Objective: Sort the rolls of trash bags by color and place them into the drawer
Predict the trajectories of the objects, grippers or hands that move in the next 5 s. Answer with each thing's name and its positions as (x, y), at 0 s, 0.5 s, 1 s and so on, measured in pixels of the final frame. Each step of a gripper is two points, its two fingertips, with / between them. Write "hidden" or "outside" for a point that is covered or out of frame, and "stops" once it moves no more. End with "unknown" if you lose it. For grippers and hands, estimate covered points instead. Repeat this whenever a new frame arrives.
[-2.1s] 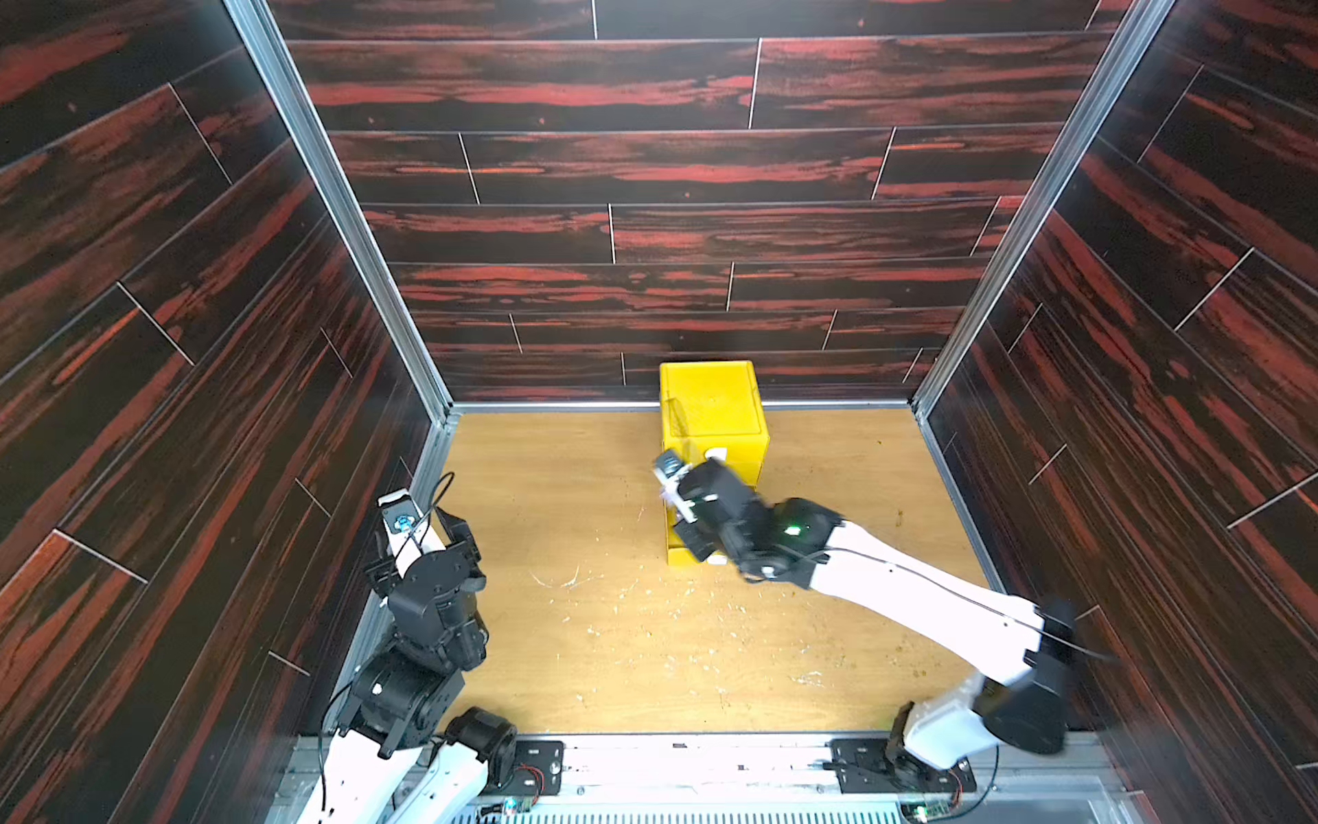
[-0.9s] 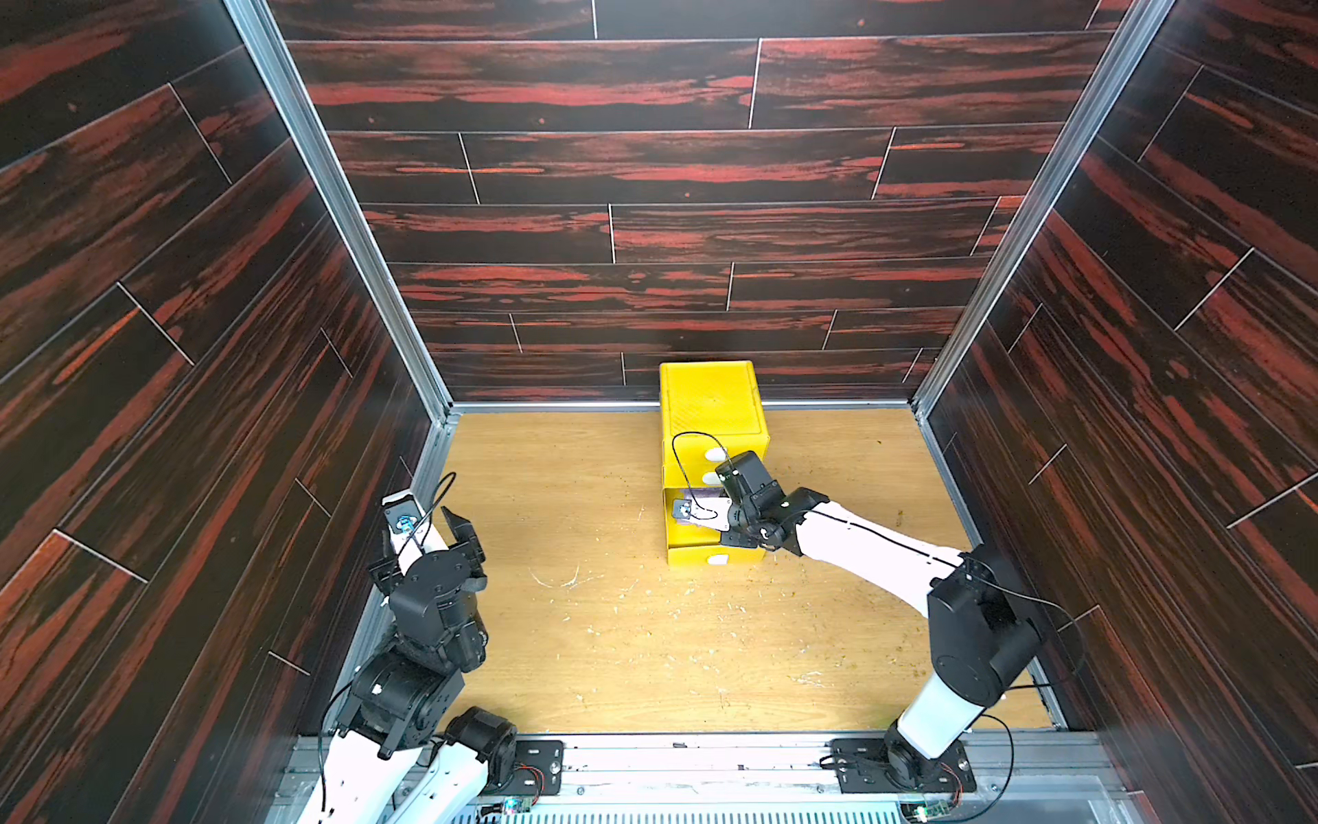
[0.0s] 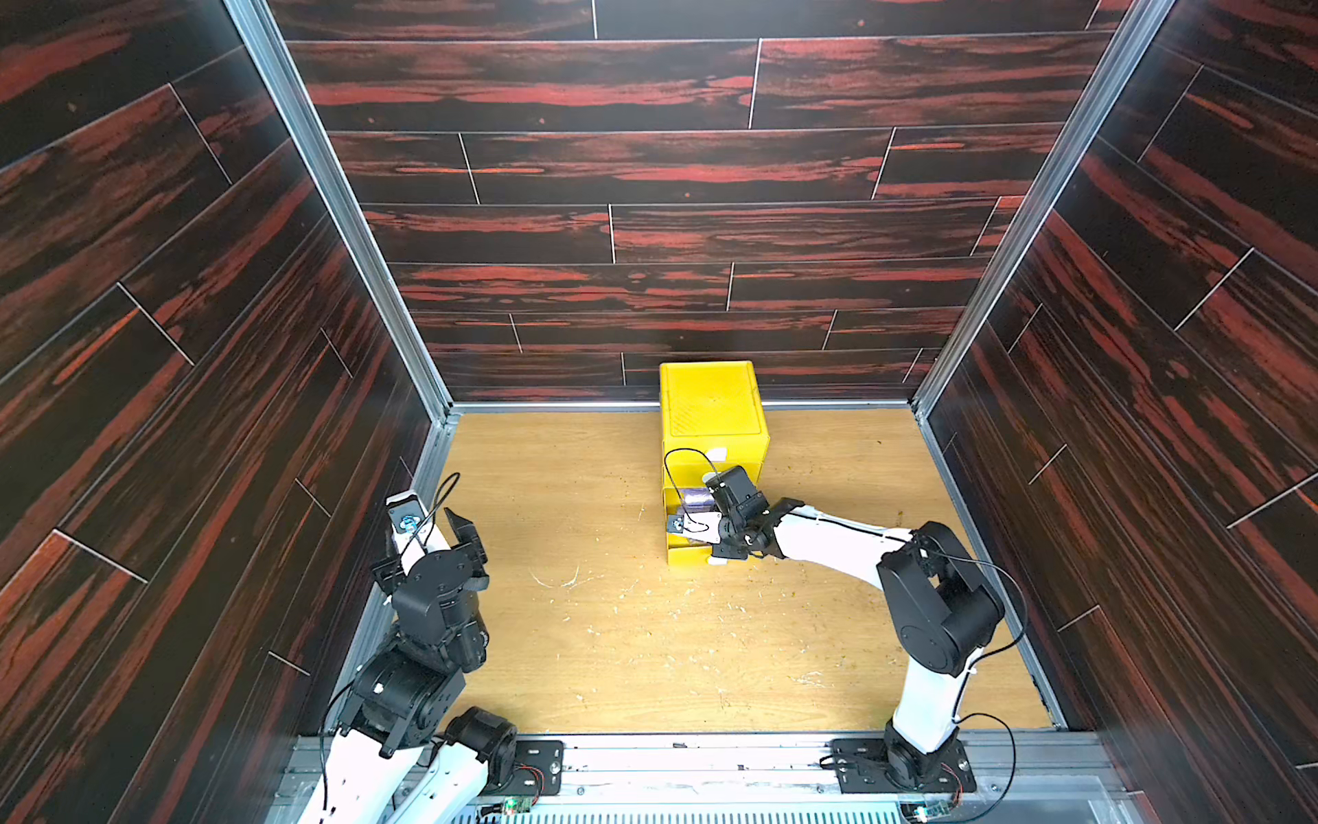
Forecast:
left gripper: (385, 534)/(445, 507) (385, 534)/(445, 507) (385, 534)/(445, 507) (385, 534)/(445, 507) (490, 481)/(526, 451) (594, 429)/(606, 396) (667, 394)/(662, 365) (680, 390)/(670, 371) stops
right gripper: (713, 546)/(715, 527) (708, 546)/(711, 523) (712, 536)/(715, 513) (715, 525)/(719, 503) (742, 524)/(754, 509) (770, 522)/(790, 515) (785, 532)/(810, 530) (778, 562)/(799, 559) (766, 597)/(778, 593) (737, 622)/(744, 618) (733, 602)/(739, 595)

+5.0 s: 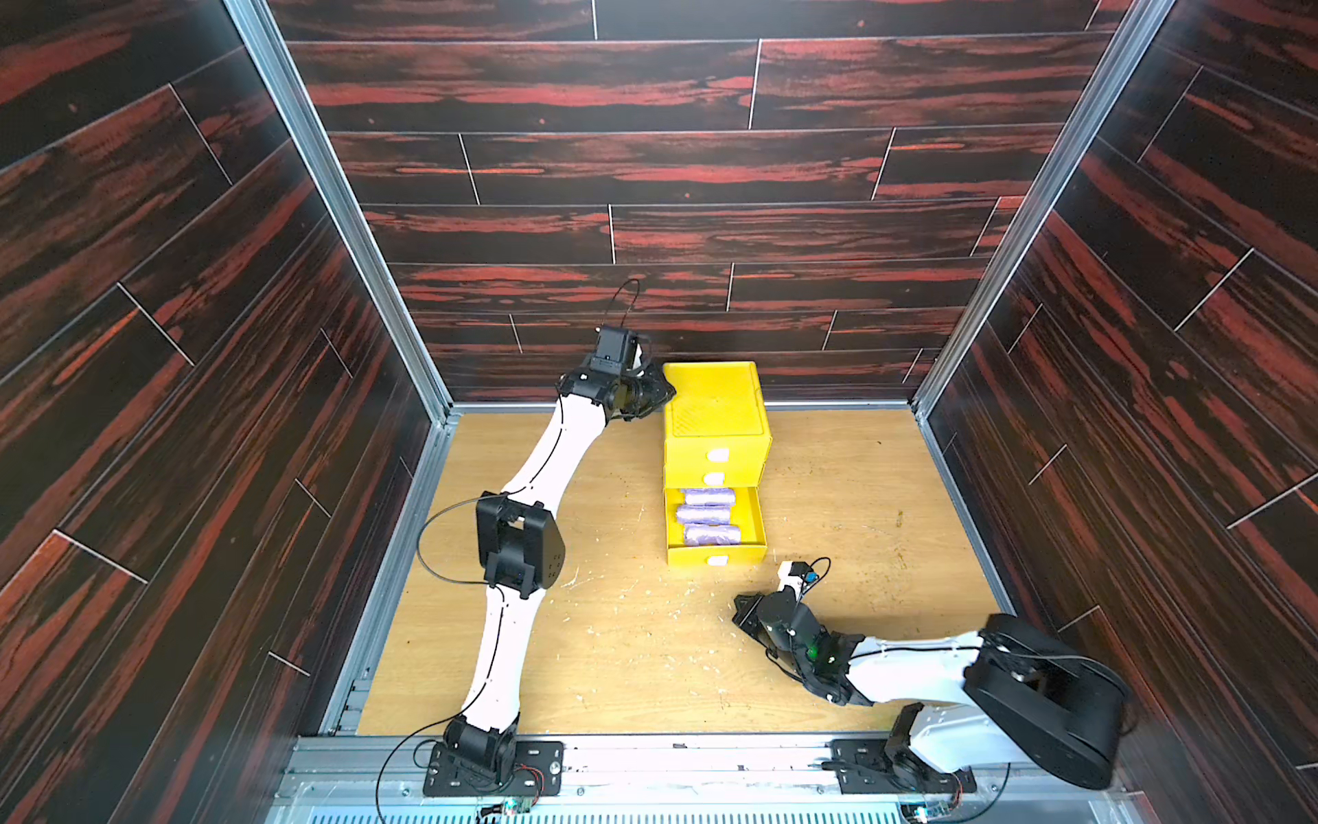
purple trash bag roll: (713, 536) (713, 536) (713, 529) (710, 510) (708, 494) hidden hidden hidden hidden hidden hidden
yellow plastic drawer: (715, 525) (715, 525) (715, 519) (712, 503) (711, 489) stops
left gripper: (673, 393)/(667, 381) (673, 393)/(667, 381) (673, 393)/(667, 381) (673, 393)/(667, 381) (673, 393)/(667, 381) (673, 393)/(667, 381) (674, 393)/(668, 381) (675, 395)/(669, 382) (651, 417)/(652, 398) (539, 492)/(573, 470) (450, 553)/(510, 528)
right gripper: (733, 602)/(739, 595) (708, 587)/(717, 581) (702, 556)/(711, 550) (700, 537)/(708, 531) (697, 519)/(705, 513) (692, 509)/(700, 503) (692, 507)/(701, 501) (694, 504)/(703, 499) (706, 498)/(728, 497) (775, 526)/(826, 523) (835, 538)/(905, 537)

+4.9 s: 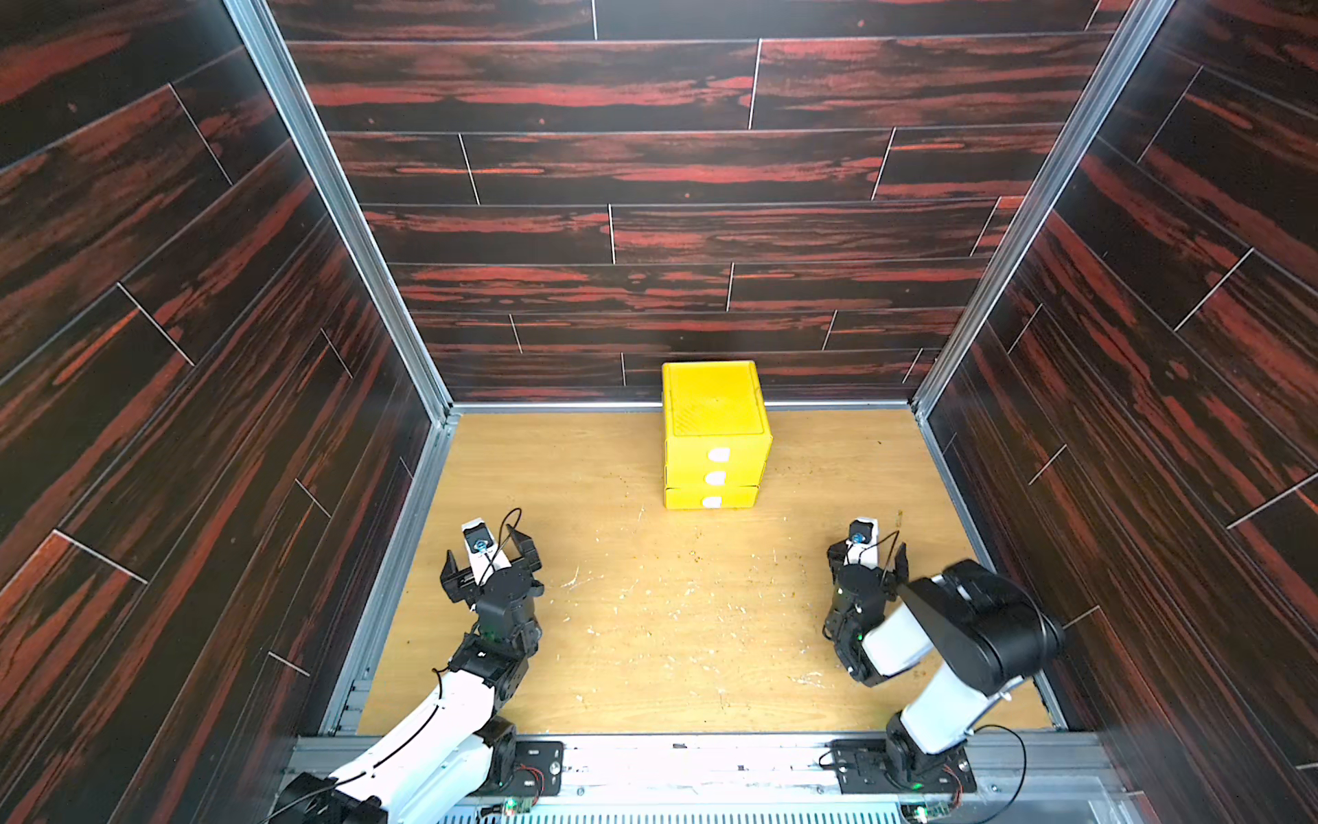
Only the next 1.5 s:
left gripper: (449, 552)/(511, 527) (453, 556)/(509, 531) (457, 523)/(513, 503) (459, 523)/(515, 503)
right gripper: (830, 548)/(904, 544) (857, 499)/(910, 511) stops

